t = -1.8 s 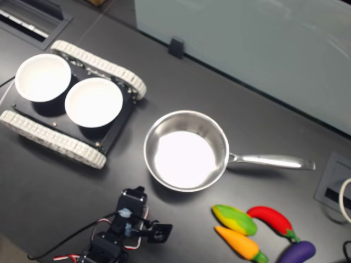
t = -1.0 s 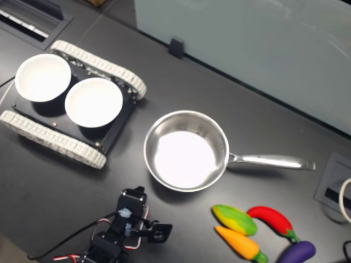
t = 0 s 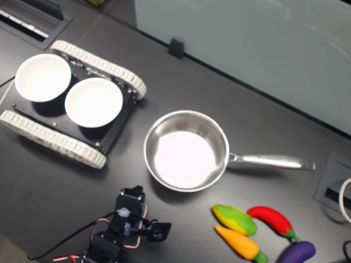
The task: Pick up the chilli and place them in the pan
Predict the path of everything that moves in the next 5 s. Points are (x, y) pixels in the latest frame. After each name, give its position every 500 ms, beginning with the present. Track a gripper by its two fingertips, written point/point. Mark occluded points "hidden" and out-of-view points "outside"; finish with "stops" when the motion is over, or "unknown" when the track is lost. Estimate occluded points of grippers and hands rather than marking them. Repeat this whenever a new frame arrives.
black robot gripper: (140, 187)/(138, 191) (140, 188)/(138, 191) (141, 190)/(139, 193) (148, 194)/(146, 197) (166, 197)/(164, 200) (191, 202)/(188, 205) (220, 210)/(217, 213) (247, 216)/(244, 219) (267, 213)/(260, 221) (280, 202)/(262, 223) (279, 202)/(264, 226)

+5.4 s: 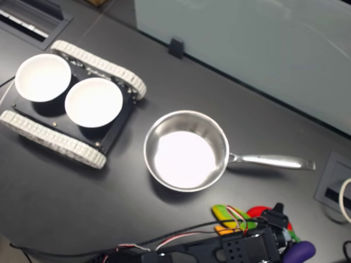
red toy chilli: (274, 221) (274, 221) (274, 221) (274, 221) (273, 222) (275, 223) (293, 221) (299, 213) (294, 198) (271, 171) (241, 147)
black robot gripper: (280, 204)/(265, 228) (276, 203)/(263, 227) (274, 204)/(262, 226) (276, 205)/(263, 226) (274, 210)/(264, 226) (276, 213)/(268, 228) (293, 210)/(283, 225) (300, 202)/(288, 216) (295, 188)/(283, 202) (272, 163)/(261, 177) (241, 139)/(232, 153)

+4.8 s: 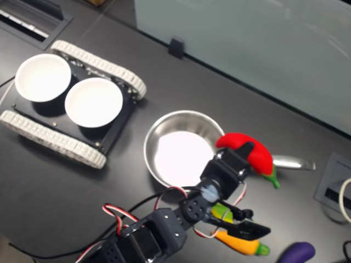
red toy chilli: (250, 152) (227, 140) (202, 130) (196, 140) (193, 139) (190, 144) (189, 146) (190, 142) stops
black robot gripper: (251, 144)/(241, 157) (226, 132)/(218, 146) (200, 121)/(194, 136) (195, 131)/(189, 145) (192, 129)/(186, 144) (188, 133)/(182, 148) (188, 124)/(178, 150) (185, 119)/(173, 148) (178, 119)/(167, 146) (157, 136)/(153, 145) (144, 152)/(142, 156)

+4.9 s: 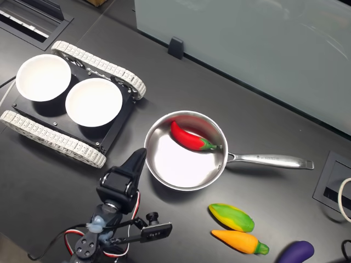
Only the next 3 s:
black robot gripper: (144, 149)/(142, 153) (143, 162)/(141, 166) (141, 174)/(139, 178) (137, 186)/(135, 189) (139, 188)/(137, 191) (141, 189)/(139, 193) (142, 190)/(140, 193)

